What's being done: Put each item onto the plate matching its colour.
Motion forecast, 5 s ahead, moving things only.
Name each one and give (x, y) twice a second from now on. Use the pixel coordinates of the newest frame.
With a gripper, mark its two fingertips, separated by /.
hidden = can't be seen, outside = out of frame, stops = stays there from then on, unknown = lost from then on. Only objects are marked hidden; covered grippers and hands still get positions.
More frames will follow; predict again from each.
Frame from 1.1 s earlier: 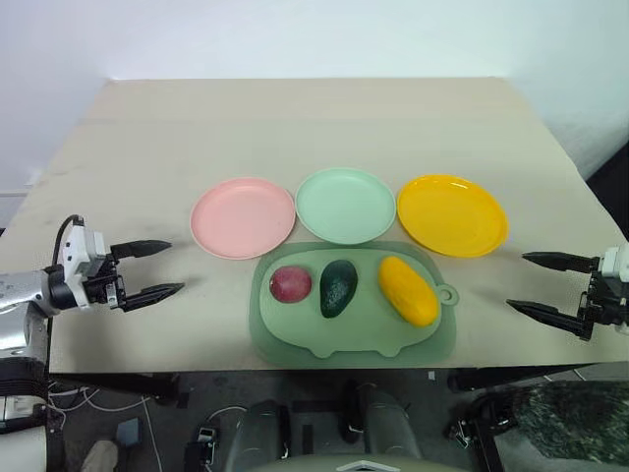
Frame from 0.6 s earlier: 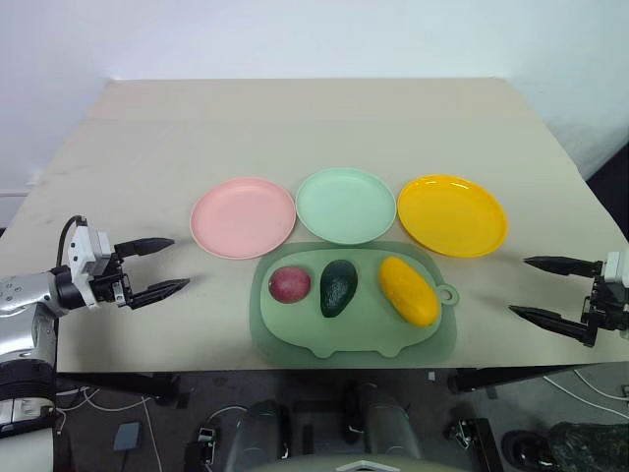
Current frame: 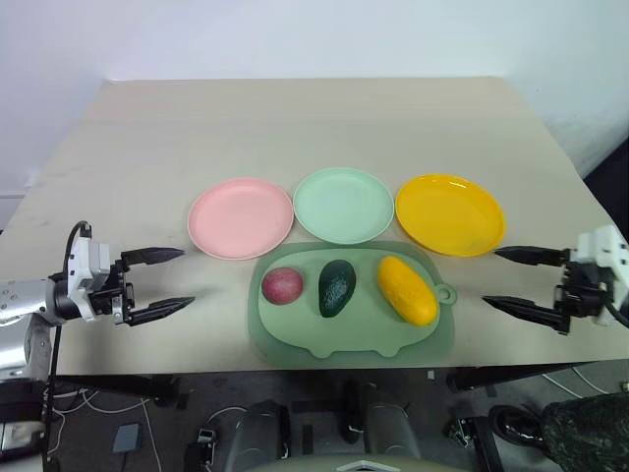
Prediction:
yellow mango: (408, 291) (409, 291) (410, 292) (426, 256) (445, 205) hidden hidden hidden (455, 202) stops
dark green avocado: (338, 287) (338, 287) (338, 287) (338, 287) (338, 287) (338, 287) (338, 287) (338, 287) (338, 283) (337, 234) (341, 223)
left gripper: (185, 252)/(196, 298) (202, 257)/(215, 302) (215, 258)/(230, 301) (216, 260)/(232, 303) (209, 263)/(226, 304) (209, 265)/(226, 307) (212, 266)/(229, 308) (215, 267)/(232, 310) (213, 268)/(233, 311) (216, 259)/(236, 301) (232, 254)/(249, 297)
right gripper: (493, 251)/(482, 298) (448, 261)/(434, 297) (412, 271)/(394, 298) (421, 246)/(402, 265) (441, 200)/(422, 214) (412, 216)/(406, 237) (361, 240)/(376, 269) (319, 263)/(352, 297) (316, 271)/(349, 302) (319, 222)/(341, 256) (352, 229)/(366, 268)

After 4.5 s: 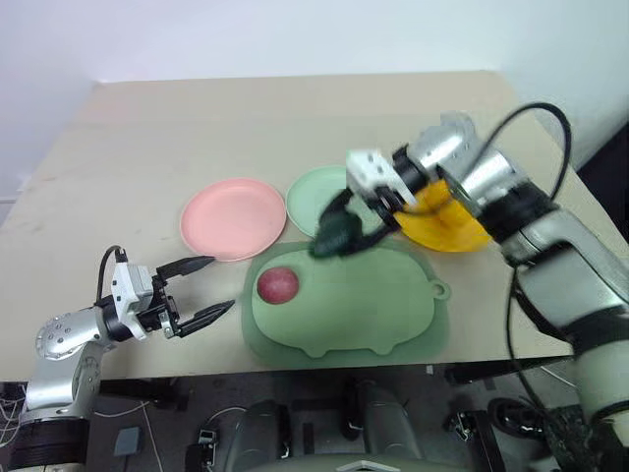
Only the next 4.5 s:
dark green avocado: (337, 234) (341, 223) (346, 213) (349, 205) stops
round reddish passion fruit: (278, 285) (281, 284) (283, 283) (287, 282) (288, 284) (280, 266) (246, 191) (232, 211) (231, 217) (230, 220)
left gripper: (216, 259)/(236, 301) (232, 254)/(249, 297) (249, 249)/(261, 294) (265, 246)/(275, 289) (287, 258)/(293, 296) (296, 247)/(301, 281) (258, 170)/(271, 202) (230, 189)/(248, 214) (188, 186)/(211, 220) (162, 184)/(189, 223)
right gripper: (319, 222)/(341, 256) (352, 229)/(366, 268) (384, 236)/(391, 280) (418, 262)/(415, 310) (426, 269)/(417, 315) (431, 273)/(418, 318) (420, 268)/(408, 314) (418, 267)/(405, 312) (457, 259)/(438, 298) (480, 255)/(457, 290)

